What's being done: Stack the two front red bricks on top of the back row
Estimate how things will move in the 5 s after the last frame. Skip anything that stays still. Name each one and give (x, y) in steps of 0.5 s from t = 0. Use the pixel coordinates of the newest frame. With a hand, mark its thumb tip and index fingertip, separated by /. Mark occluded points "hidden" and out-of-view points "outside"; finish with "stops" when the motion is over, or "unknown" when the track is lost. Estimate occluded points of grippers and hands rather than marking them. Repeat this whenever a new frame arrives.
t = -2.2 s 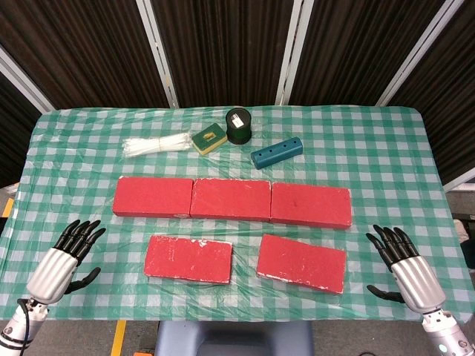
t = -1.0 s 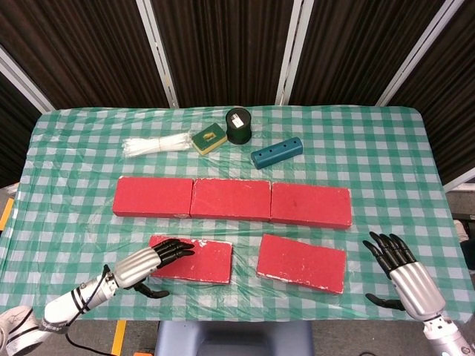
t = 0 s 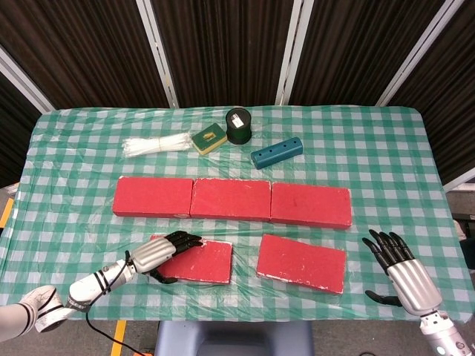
red brick with chipped paint: (189, 259) (189, 259) (188, 258) (192, 240) (200, 204) (203, 187) (201, 192) (197, 194) stops
left robot hand: (177, 280)/(203, 244) (174, 278)/(199, 243) (174, 278)/(199, 241) (176, 261)/(201, 222) (185, 225)/(207, 184) (191, 208)/(210, 167) (189, 212)/(208, 173) (185, 213)/(205, 175) (184, 213)/(205, 176) (181, 215)/(202, 178) (144, 249)/(161, 208)
right robot hand: (366, 291)/(362, 238) (366, 293)/(362, 239) (367, 294)/(363, 241) (368, 294)/(364, 241) (369, 289)/(367, 236) (370, 285)/(369, 231) (372, 285)/(372, 231) (375, 283)/(378, 229) (376, 282)/(381, 228) (370, 282)/(373, 229) (342, 289)/(339, 235)

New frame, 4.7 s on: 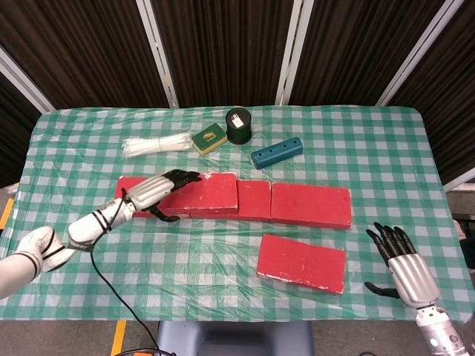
red brick with chipped paint: (301, 263) (301, 263) (301, 263) (301, 263) (293, 222) (292, 183) (284, 189) (280, 193) (279, 195) stops
left robot hand: (179, 217)/(201, 179) (120, 270)/(134, 228) (114, 271)/(126, 230) (113, 271)/(124, 231) (108, 268)/(119, 227) (111, 266)/(121, 226) stops
right robot hand: (365, 283)/(367, 230) (327, 292)/(321, 239) (310, 288)/(306, 238) (302, 285)/(300, 240) (300, 248)/(298, 200) (298, 206)/(291, 162) (288, 208)/(280, 167) (285, 212)/(275, 173) (283, 213)/(273, 174) (281, 216)/(271, 176) (281, 216)/(276, 176)

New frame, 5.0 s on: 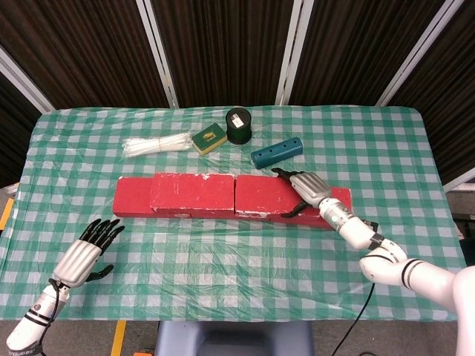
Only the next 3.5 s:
left robot hand: (112, 266)/(124, 227) (112, 266)/(124, 227) (113, 266)/(125, 227) (112, 266)/(124, 226) (113, 266)/(124, 226) (113, 266)/(124, 226) (109, 264)/(120, 225) (100, 260)/(108, 220)
right robot hand: (281, 216)/(276, 176) (282, 216)/(277, 174) (287, 215)/(277, 170) (328, 214)/(320, 174) (338, 223)/(330, 188) (328, 227)/(319, 188) (334, 234)/(326, 192) (359, 253)/(358, 202)

